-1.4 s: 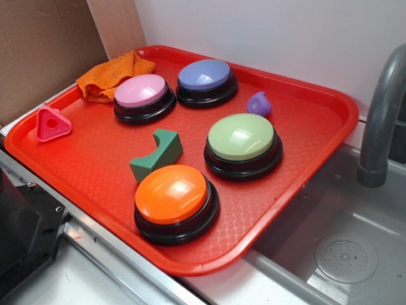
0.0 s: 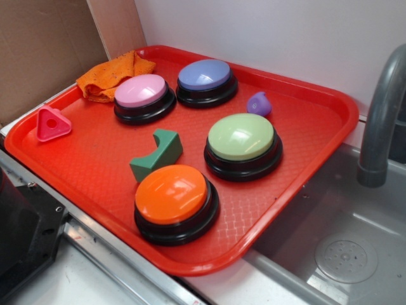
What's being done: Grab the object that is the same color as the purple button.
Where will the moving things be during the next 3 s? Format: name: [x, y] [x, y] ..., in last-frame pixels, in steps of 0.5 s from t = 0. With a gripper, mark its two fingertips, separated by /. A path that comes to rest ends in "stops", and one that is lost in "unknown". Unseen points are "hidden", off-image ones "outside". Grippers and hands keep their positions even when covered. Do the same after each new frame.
small purple toy: [259, 105] [260, 105] [262, 105] [263, 105] [260, 105] [232, 90] [192, 46]
robot's right gripper: [122, 4]/[177, 3] [193, 51]/[249, 45] [229, 100]/[281, 95] [242, 119]/[291, 115] [252, 119]/[288, 116] [216, 104]/[250, 106] [154, 54]/[185, 55]

